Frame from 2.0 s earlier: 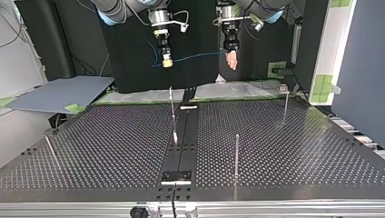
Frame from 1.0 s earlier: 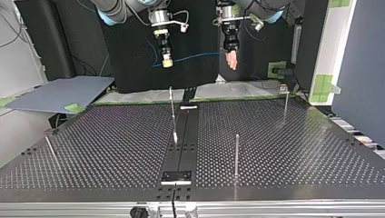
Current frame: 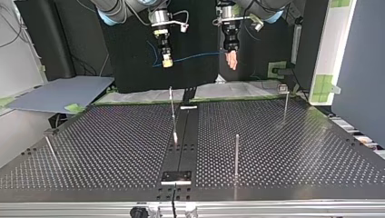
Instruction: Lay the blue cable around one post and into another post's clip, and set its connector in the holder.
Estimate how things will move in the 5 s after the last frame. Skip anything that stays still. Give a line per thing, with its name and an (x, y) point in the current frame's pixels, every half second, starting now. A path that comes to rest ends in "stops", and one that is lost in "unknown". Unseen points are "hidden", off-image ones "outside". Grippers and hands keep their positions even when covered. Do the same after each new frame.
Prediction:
blue cable: (185, 58) (185, 58) (186, 57) (186, 55) (184, 54) (182, 52) (180, 53) (180, 67) (181, 78) (184, 81) (187, 88)
robot's left gripper: (231, 59) (231, 59) (231, 59) (231, 59) (225, 49) (220, 43) (220, 40) (220, 53) (222, 71) (238, 82) (253, 92)
robot's right gripper: (168, 63) (168, 63) (170, 59) (170, 59) (170, 59) (170, 58) (165, 57) (162, 74) (156, 85) (150, 85) (149, 93)

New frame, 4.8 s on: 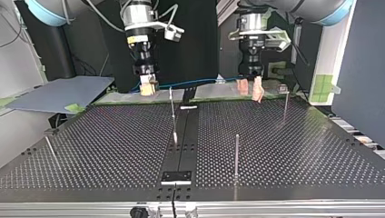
blue cable: (186, 83) (188, 97) (189, 111) (189, 126) (190, 137) (191, 146) (190, 143) (194, 142) (195, 137) (193, 133) (192, 129)
robot's left gripper: (250, 87) (255, 101) (254, 119) (267, 142) (268, 162) (272, 171) (264, 158) (255, 148) (252, 143) (251, 144) (256, 145)
robot's right gripper: (150, 89) (148, 103) (152, 118) (148, 128) (146, 136) (140, 142) (134, 141) (139, 133) (137, 119) (124, 108) (125, 88)

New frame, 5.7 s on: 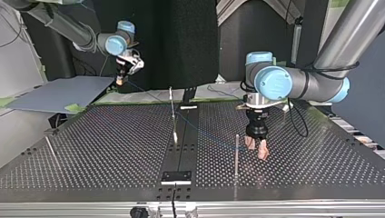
blue cable: (191, 124) (190, 125) (192, 123) (199, 121) (207, 115) (212, 110) (218, 110) (220, 111) (222, 114) stops
robot's right gripper: (122, 80) (114, 82) (119, 79) (131, 71) (139, 57) (145, 47) (143, 54) (136, 64) (130, 79) (128, 85) (128, 86)

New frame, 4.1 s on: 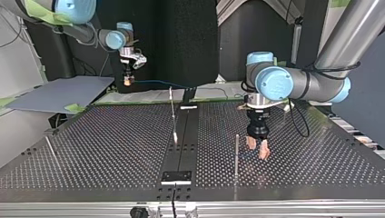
robot's left gripper: (257, 145) (257, 144) (256, 144) (255, 140) (252, 141) (254, 141) (258, 141) (265, 141) (265, 140) (262, 135) (264, 125)

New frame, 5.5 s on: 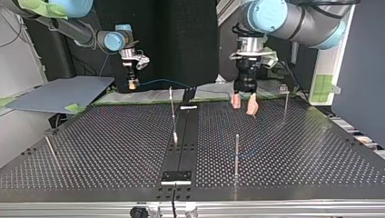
robot's left gripper: (244, 102) (229, 75) (227, 54) (240, 74) (254, 88) (256, 100) (264, 110) (270, 120) (271, 121) (266, 107) (267, 103)

